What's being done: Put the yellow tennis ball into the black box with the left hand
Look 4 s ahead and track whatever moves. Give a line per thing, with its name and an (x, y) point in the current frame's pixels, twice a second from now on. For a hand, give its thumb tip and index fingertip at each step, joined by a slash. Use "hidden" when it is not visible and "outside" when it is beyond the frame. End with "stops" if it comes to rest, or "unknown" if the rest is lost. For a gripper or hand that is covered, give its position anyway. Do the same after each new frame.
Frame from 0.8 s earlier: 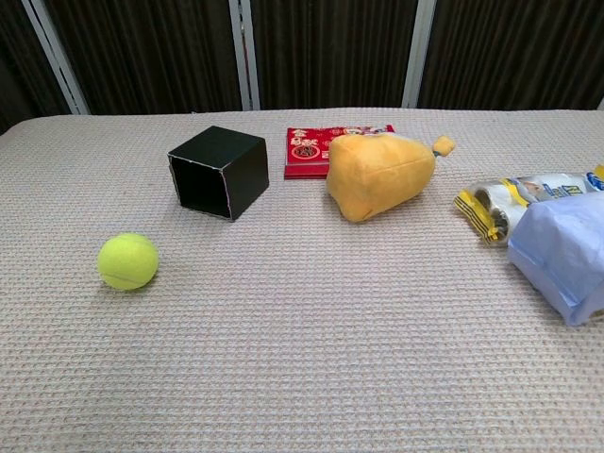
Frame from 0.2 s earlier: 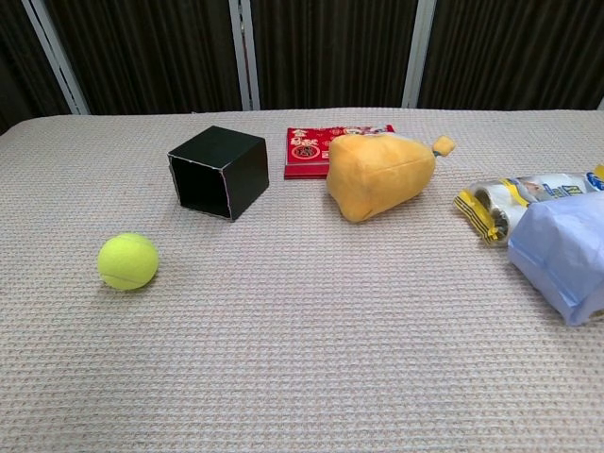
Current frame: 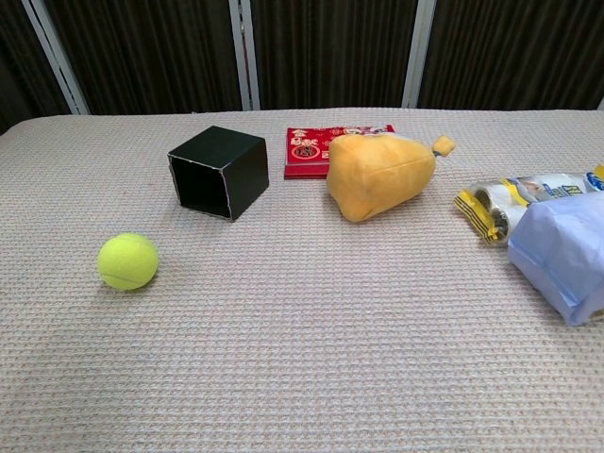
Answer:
yellow tennis ball: (127, 261) (128, 261) (133, 253) (151, 238) (173, 218) (181, 206) (195, 192) (210, 180) (211, 177)
left five-fingered robot hand: outside (28, 342)/(35, 335) (76, 324)/(89, 312) (117, 303)/(137, 285) (139, 284)/(165, 259) (160, 269)/(187, 240) (186, 258)/(214, 215) (199, 250)/(232, 200) (171, 274)/(223, 193)

